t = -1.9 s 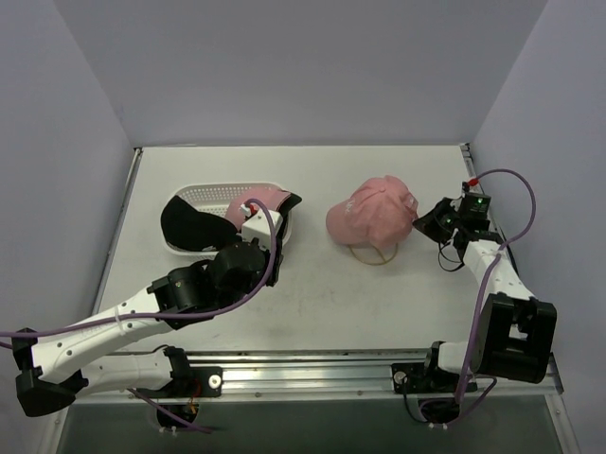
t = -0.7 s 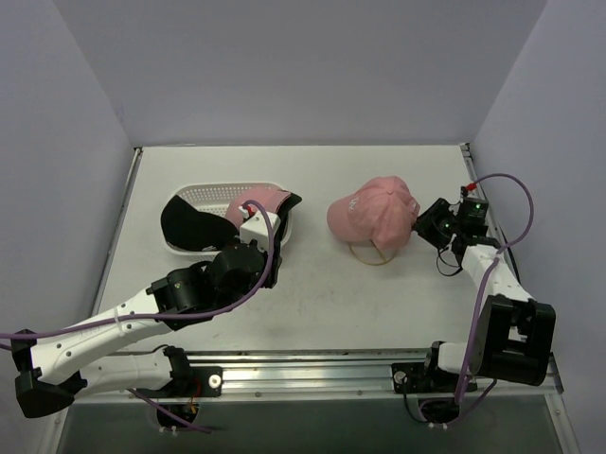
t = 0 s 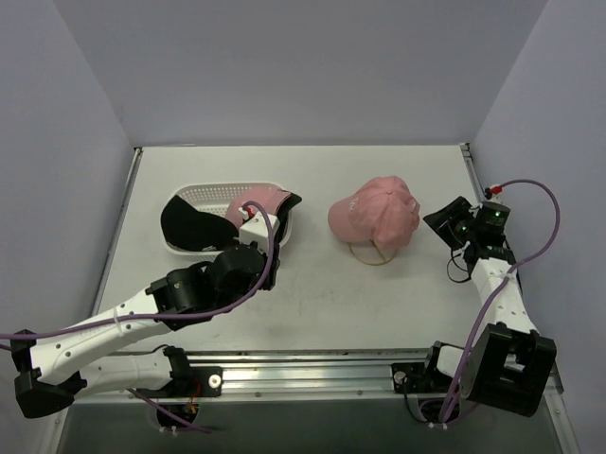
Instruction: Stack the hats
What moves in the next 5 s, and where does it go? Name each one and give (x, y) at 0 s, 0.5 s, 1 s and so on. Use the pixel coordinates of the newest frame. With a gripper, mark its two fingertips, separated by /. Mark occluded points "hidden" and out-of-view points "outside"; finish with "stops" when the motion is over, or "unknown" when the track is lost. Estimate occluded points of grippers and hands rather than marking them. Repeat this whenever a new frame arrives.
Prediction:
black NY cap: (199, 227) (199, 227) (199, 227) (199, 227) (199, 227) (199, 226) (198, 220) (196, 208) (241, 151) (304, 127) (365, 133)
robot's left gripper: (264, 256)/(279, 262) (251, 215)/(268, 218) (203, 220)/(221, 217) (180, 236)/(200, 232) (170, 240)/(191, 235) (172, 244)/(193, 239) (172, 244)/(193, 240) (173, 244)/(194, 239) (173, 242)/(194, 237) (178, 242)/(198, 237) (187, 243)/(206, 239)
robot's right gripper: (426, 218)/(434, 227) (441, 205)/(450, 214) (416, 186)/(428, 191) (302, 192)/(316, 183) (236, 234)/(250, 219) (226, 246)/(237, 233) (223, 242)/(223, 241) (220, 222)/(220, 221) (264, 169)/(265, 169) (330, 161)/(330, 161) (382, 183)/(383, 183)

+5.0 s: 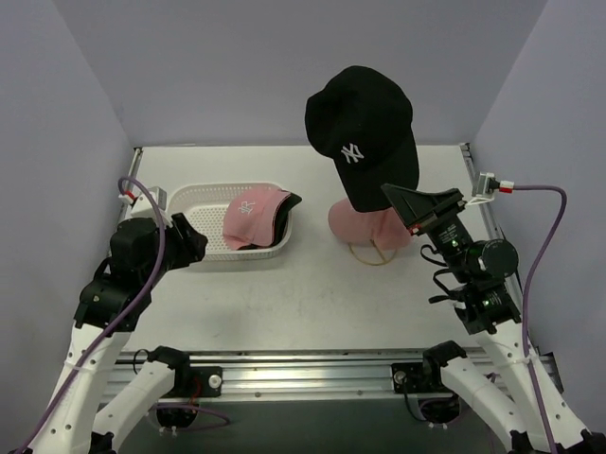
black NY cap: (365, 133) (378, 167) (392, 180) (390, 191) (391, 196) (391, 200) (385, 203) (385, 211) (386, 218) stops
robot's left gripper: (187, 243)/(206, 238) (220, 226)/(236, 224) (244, 232)/(261, 234) (248, 233)/(265, 235) (247, 237)/(264, 239) stops
robot's right gripper: (382, 183)/(382, 183) (397, 214)/(397, 214) (405, 224)/(405, 224) (399, 230)/(399, 230) (398, 233)/(398, 234) (401, 233)/(401, 233) (397, 238)/(397, 238) (398, 246)/(398, 246) (397, 251)/(396, 251) (396, 253)/(396, 253) (396, 256)/(396, 256)

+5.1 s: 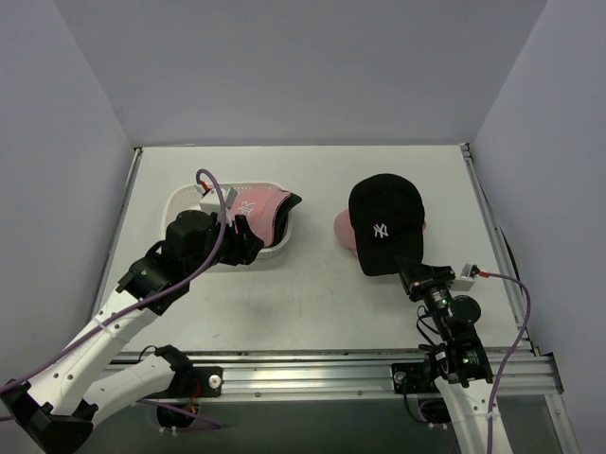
robot's left gripper: (246, 240)/(264, 243) (246, 241)/(264, 244) (246, 241)/(264, 244) (246, 242)/(264, 246) (245, 243)/(263, 247) (246, 244)/(264, 247) (247, 245)/(265, 248) (248, 244)/(266, 247) (243, 236)/(265, 240) (214, 228)/(240, 228) (214, 233)/(239, 234)
robot's right gripper: (396, 257)/(396, 257) (395, 255)/(395, 255) (395, 257)/(394, 257) (393, 259)/(392, 260) (391, 260)/(389, 270) (404, 260)/(404, 281) (424, 263)/(431, 276) (409, 225)/(417, 230) (335, 199)/(348, 201) (276, 213)/(290, 212) (262, 222)/(275, 221)

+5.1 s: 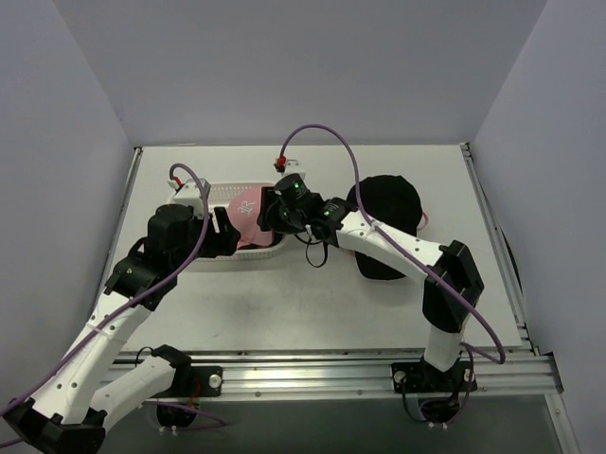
pink cap with R logo: (255, 217) (253, 215) (249, 201) (237, 173) (232, 166) (278, 149) (332, 159) (367, 171) (373, 181) (382, 189) (390, 193)
dark green NY cap: (263, 220) (262, 220) (259, 215) (255, 203) (246, 213) stops
robot's left gripper: (214, 234)/(240, 235) (215, 235)/(240, 236) (215, 235)/(240, 236) (214, 236)/(239, 236) (209, 232)/(234, 233) (209, 228)/(234, 228) (221, 228)/(245, 229) (231, 228)/(254, 230) (232, 229)/(255, 230) (233, 231)/(256, 233) (235, 233)/(257, 235)
robot's right gripper: (259, 221)/(272, 220) (265, 219)/(269, 219) (265, 206)/(265, 206) (259, 180)/(259, 180) (251, 174)/(252, 174) (312, 155)/(312, 155) (375, 165)/(375, 165) (399, 192)/(399, 192) (405, 206)/(405, 206) (411, 213)/(411, 213) (418, 219)/(418, 219)

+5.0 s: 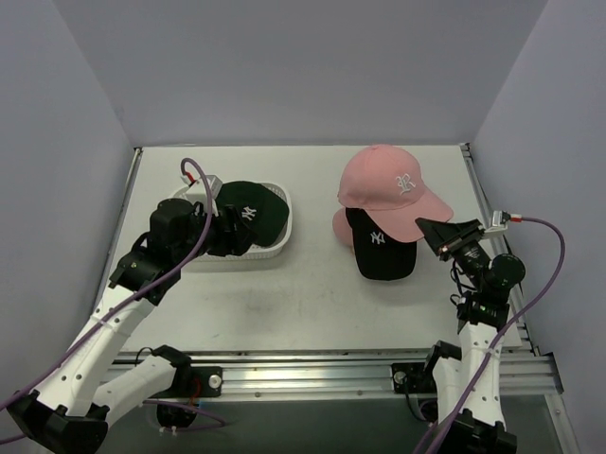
pink cap with R logo: (390, 192) (390, 200) (395, 205) (393, 209) stops
robot's right gripper: (418, 219)/(418, 219) (415, 231)/(415, 231) (419, 237)/(419, 237) (416, 243)/(416, 243) (415, 243)/(415, 243) (413, 247)/(414, 251) (411, 251)/(414, 260) (414, 251)/(420, 264) (421, 244)/(428, 258) (450, 217)/(462, 234) (455, 177)/(471, 188)

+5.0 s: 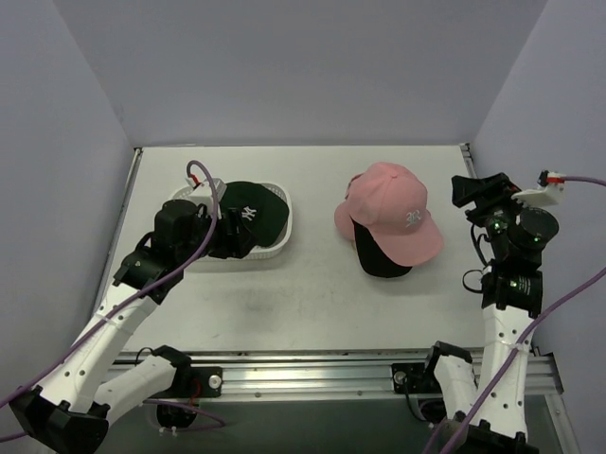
dark green NY cap: (246, 213) (246, 213) (246, 213) (246, 213) (245, 213) (243, 214) (237, 220) stops
robot's left gripper: (236, 236)/(258, 239) (226, 233)/(250, 235) (214, 230)/(240, 231) (212, 230)/(239, 231) (210, 231)/(238, 232) (211, 233)/(238, 234) (211, 233)/(238, 234) (205, 232)/(232, 229) (202, 229)/(228, 222) (211, 223)/(233, 214) (222, 218)/(225, 217)
robot's right gripper: (455, 177)/(471, 189) (358, 179)/(377, 181) (279, 218)/(301, 216) (252, 224)/(276, 226) (253, 223)/(275, 230) (260, 228)/(283, 236) (257, 220)/(280, 229) (253, 219)/(276, 225) (259, 218)/(282, 223) (263, 224)/(285, 228) (263, 225)/(285, 229)

